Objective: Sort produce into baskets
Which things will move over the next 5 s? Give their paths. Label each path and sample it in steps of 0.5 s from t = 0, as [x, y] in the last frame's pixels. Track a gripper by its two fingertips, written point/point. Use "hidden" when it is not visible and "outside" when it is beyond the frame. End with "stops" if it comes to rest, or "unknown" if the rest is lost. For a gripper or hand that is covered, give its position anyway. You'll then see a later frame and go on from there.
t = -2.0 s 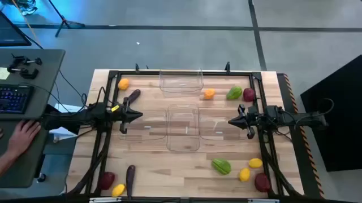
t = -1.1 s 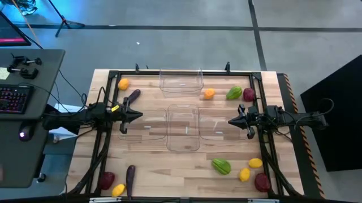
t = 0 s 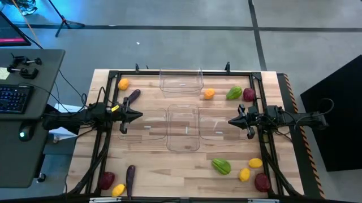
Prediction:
green chayote: [234, 93] [234, 93] [234, 93] [234, 93] [234, 93] [234, 93] [234, 93] [234, 93] [234, 93] [228, 99] [222, 105]
robot's right gripper: [228, 122]/[228, 122] [228, 122]/[228, 122] [228, 122]/[228, 122] [237, 93]/[237, 93] [246, 82]/[246, 82] [233, 74]/[237, 74] [231, 81]/[241, 83] [231, 88]/[241, 91] [228, 94]/[238, 96] [229, 89]/[237, 89] [215, 108]/[219, 104]

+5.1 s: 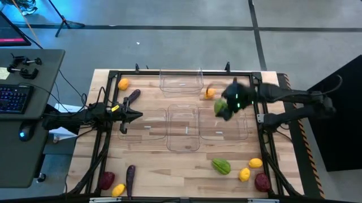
green chayote: [221, 107] [222, 123] [224, 129] stops
robot's left gripper: [143, 115]/[143, 115] [143, 115]/[143, 115] [143, 115]/[143, 115] [139, 110]/[139, 110] [120, 90]/[120, 90] [131, 92]/[130, 95] [139, 90]/[136, 96] [151, 108]/[148, 113] [150, 109]/[147, 115] [150, 108]/[147, 115] [151, 103]/[149, 109]
robot's right gripper: [217, 116]/[221, 111] [218, 129]/[224, 124] [220, 130]/[227, 124] [212, 127]/[220, 121] [197, 112]/[203, 108] [201, 137]/[205, 135] [217, 175]/[224, 166] [221, 172]/[229, 161] [219, 173]/[228, 162] [218, 171]/[226, 161] [221, 160]/[227, 151]

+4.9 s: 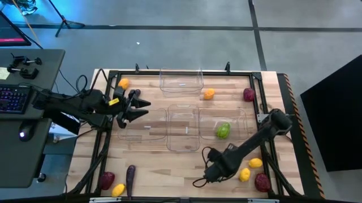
yellow lemon: [244, 175] [244, 175] [244, 175] [244, 175] [244, 175] [244, 175] hidden hidden [243, 178] [228, 166] [200, 142]
robot's left gripper: [151, 104]/[148, 110] [145, 109]/[141, 115] [146, 108]/[145, 112] [148, 109]/[147, 113] [148, 108]/[147, 113] [149, 109]/[148, 114] [149, 109]/[148, 114] [149, 109]/[148, 114] [149, 109]/[149, 114] [149, 108]/[149, 113] [148, 104]/[149, 108]
robot's right gripper: [222, 165]/[228, 157] [221, 131]/[230, 123] [221, 121]/[230, 114] [216, 117]/[228, 109] [216, 126]/[227, 119] [236, 176]/[249, 168] [238, 178]/[252, 172] [238, 179]/[252, 173] [234, 178]/[246, 173] [233, 175]/[240, 171] [190, 145]/[194, 139]

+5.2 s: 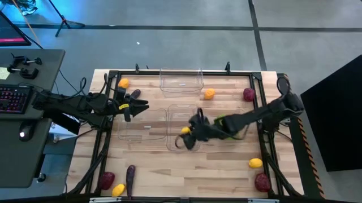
yellow lemon: [187, 131] [186, 116] [181, 135] [179, 139] [179, 139] [179, 139] [179, 139] [179, 139] [179, 139] [178, 140] [178, 142]
yellow lemon: [256, 163] [256, 163] [256, 163] [256, 163] [256, 163] [256, 163] [240, 156] [213, 145] [186, 134] hidden hidden
robot's right gripper: [181, 134]/[186, 129] [180, 118]/[186, 114] [175, 125]/[183, 117] [214, 161]/[221, 149] [247, 170]/[257, 158] [252, 167]/[260, 155] [253, 169]/[259, 161] [223, 159]/[228, 152] [182, 138]/[188, 131] [182, 127]/[188, 121] [179, 122]/[189, 114]

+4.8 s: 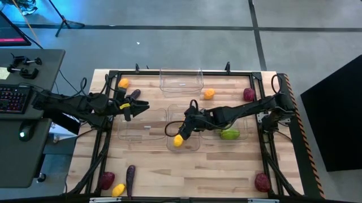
yellow lemon: [118, 190] [118, 190] [118, 190] hidden hidden [118, 190] [118, 190] [131, 177] [171, 131] [181, 125] [187, 135]
robot's left gripper: [149, 103]/[149, 106] [150, 108]/[149, 111] [135, 158]/[137, 164] [112, 184]/[117, 191] [113, 188]/[119, 194] [117, 189]/[122, 195] [118, 187]/[123, 194] [122, 187]/[124, 192] [175, 126]/[178, 132] [183, 123]/[187, 128] [181, 125]/[185, 132]
robot's right gripper: [180, 128]/[189, 120] [188, 111]/[199, 101] [217, 110]/[230, 101] [218, 111]/[230, 101] [218, 112]/[230, 101] [217, 111]/[230, 101] [217, 111]/[229, 101] [217, 111]/[229, 100] [216, 110]/[228, 99] stops

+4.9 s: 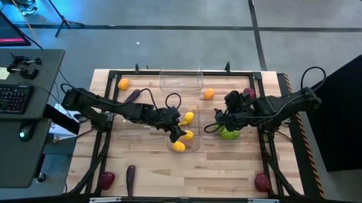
small orange fruit: [209, 94] [209, 94] [209, 94] [209, 94] [209, 94] [209, 94] [209, 94] [210, 94] [206, 96] [195, 103] [185, 110]
robot's left gripper: [182, 125]/[186, 133] [160, 107]/[164, 117] [151, 89]/[159, 96] [147, 84]/[156, 89] [144, 71]/[152, 77] [146, 71]/[153, 76] [147, 71]/[154, 75] [148, 74]/[156, 78] [148, 74]/[155, 78] [150, 78]/[156, 84] [151, 74]/[155, 81]
robot's right gripper: [215, 108]/[228, 99] [206, 103]/[220, 98] [205, 89]/[220, 88] [212, 94]/[223, 86] [205, 92]/[217, 89] [207, 94]/[218, 89] [204, 93]/[215, 88] [204, 96]/[215, 93] [208, 96]/[215, 94] [212, 87]/[218, 85] [183, 115]/[186, 111]

